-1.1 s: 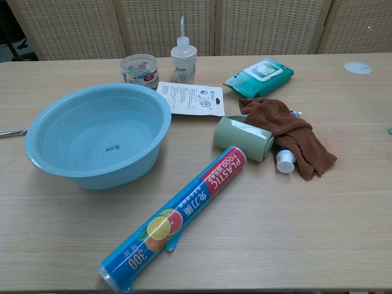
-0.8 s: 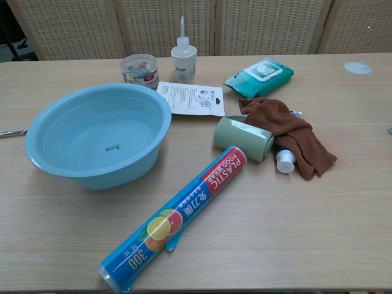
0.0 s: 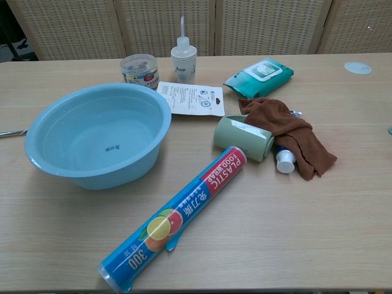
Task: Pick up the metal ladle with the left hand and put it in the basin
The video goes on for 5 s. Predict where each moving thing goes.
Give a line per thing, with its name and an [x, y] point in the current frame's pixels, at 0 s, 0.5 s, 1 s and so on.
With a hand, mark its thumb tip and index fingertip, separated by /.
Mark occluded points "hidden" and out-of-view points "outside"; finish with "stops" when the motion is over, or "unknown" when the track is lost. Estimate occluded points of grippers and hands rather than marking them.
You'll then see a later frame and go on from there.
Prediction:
metal ladle: [16, 134] [16, 134] [16, 134] [16, 134] [16, 134] [15, 133] [11, 119] [5, 88] [20, 73] [87, 93] [119, 117]
left robot hand: outside outside outside outside outside outside outside outside outside [53, 63]/[46, 69] [91, 83]/[83, 89]

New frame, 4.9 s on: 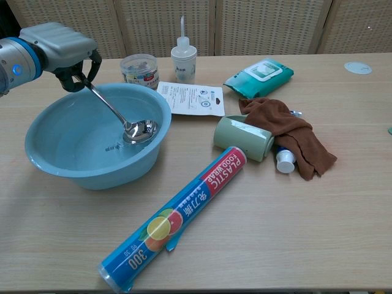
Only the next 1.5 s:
metal ladle: [119, 115] [122, 128] [120, 122] [117, 104]
left robot hand: [89, 80]/[81, 86] [99, 96]/[91, 101] [97, 87]/[89, 92] [86, 67]/[79, 72]

